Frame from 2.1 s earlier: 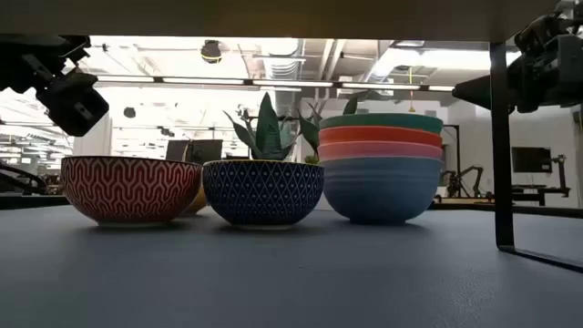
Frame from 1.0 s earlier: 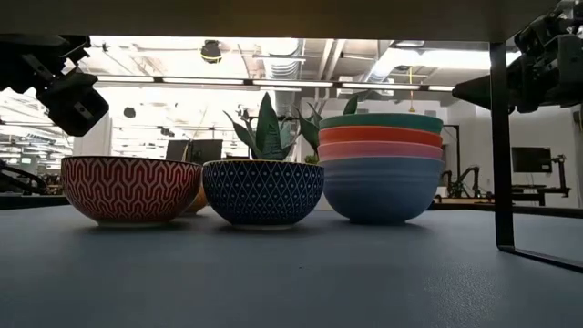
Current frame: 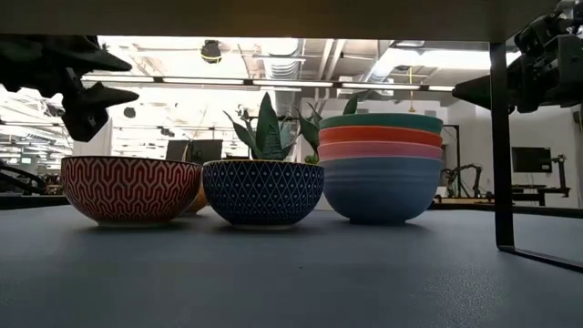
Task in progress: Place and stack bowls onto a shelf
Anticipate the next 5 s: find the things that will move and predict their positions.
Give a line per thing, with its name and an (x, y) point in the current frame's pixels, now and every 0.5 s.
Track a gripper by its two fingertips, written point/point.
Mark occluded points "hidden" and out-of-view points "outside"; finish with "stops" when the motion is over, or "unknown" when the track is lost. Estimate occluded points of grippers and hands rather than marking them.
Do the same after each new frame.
robot's left gripper: (153, 93)/(147, 71) (165, 70)/(162, 48) outside outside (172, 51)/(175, 41) (203, 102)/(204, 90) (205, 157)/(200, 152) (204, 175)/(198, 173) (212, 119)/(195, 104) (195, 149)/(162, 137) (207, 167)/(180, 160)
robot's right gripper: (454, 96)/(451, 99) (453, 72)/(451, 84) outside (434, 8)/(438, 17) (403, 60)/(412, 74) (389, 85)/(399, 96) (386, 83)/(396, 95) stops

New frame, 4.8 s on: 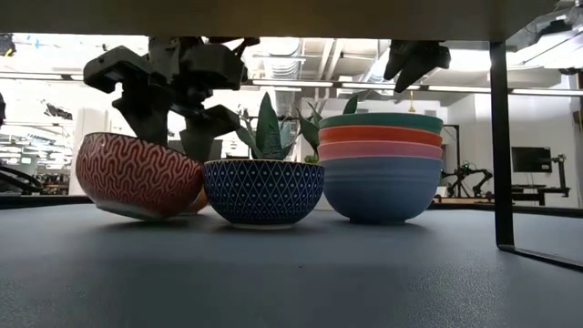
red patterned bowl: (139, 178) (134, 186) (131, 190) (129, 190) (125, 179) (139, 130) (153, 82) hidden hidden hidden hidden
robot's left gripper: (205, 167)/(175, 159) (205, 159)/(181, 152) (212, 168)/(187, 161) (208, 178)/(184, 174) (194, 177)/(193, 176) (178, 157)/(178, 157) (190, 122)/(190, 122) (211, 11)/(211, 11) outside outside outside

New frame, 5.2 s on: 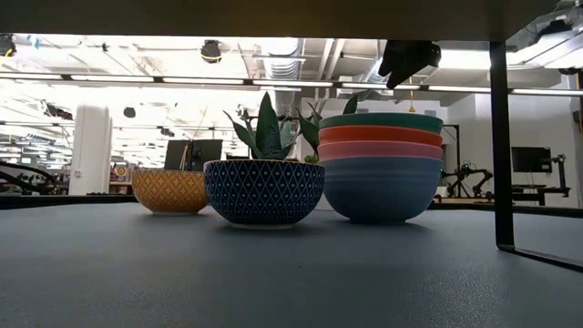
orange patterned bowl: (173, 191) (173, 191) (173, 191) (173, 191) (173, 191) (173, 191) (173, 191) (171, 191) (165, 191) (175, 95) hidden
robot's left gripper: outside outside outside (231, 23)/(232, 12) (222, 104)/(221, 100) (209, 144)/(207, 143) (200, 165)/(198, 165) (188, 178)/(186, 178) (183, 182)/(183, 182) (193, 115)/(193, 115) outside

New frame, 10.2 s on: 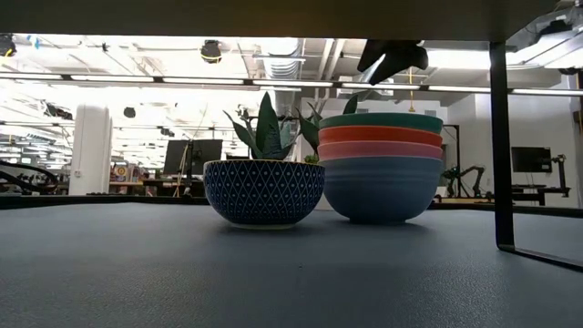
robot's right gripper: (360, 72)/(372, 85) (361, 72)/(372, 85) (361, 72)/(372, 85) (361, 72)/(372, 85) (361, 72)/(372, 85) (361, 72)/(372, 85) (318, 15)/(323, 38) outside outside outside outside

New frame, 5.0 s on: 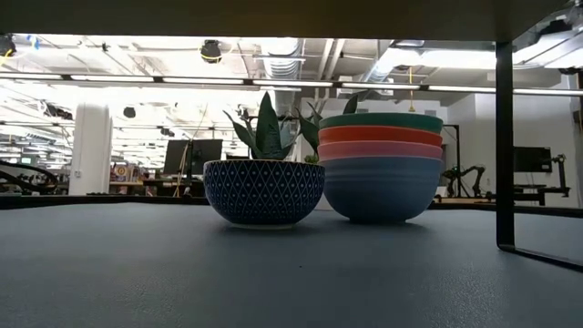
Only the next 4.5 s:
navy diamond-patterned bowl: (263, 193) (263, 193) (263, 193) (263, 193) (263, 193) (266, 193) (268, 194) (259, 173) (248, 111) (247, 50)
robot's left gripper: outside outside outside (195, 40)/(203, 30) (230, 126)/(245, 117) (229, 177)/(250, 177) (236, 185)/(239, 185) (229, 174)/(229, 174) (234, 129)/(234, 129) (202, 25)/(202, 25)
robot's right gripper: outside (274, 8)/(280, 21) (287, 73)/(287, 82) (371, 1)/(376, 14) outside outside outside outside outside outside

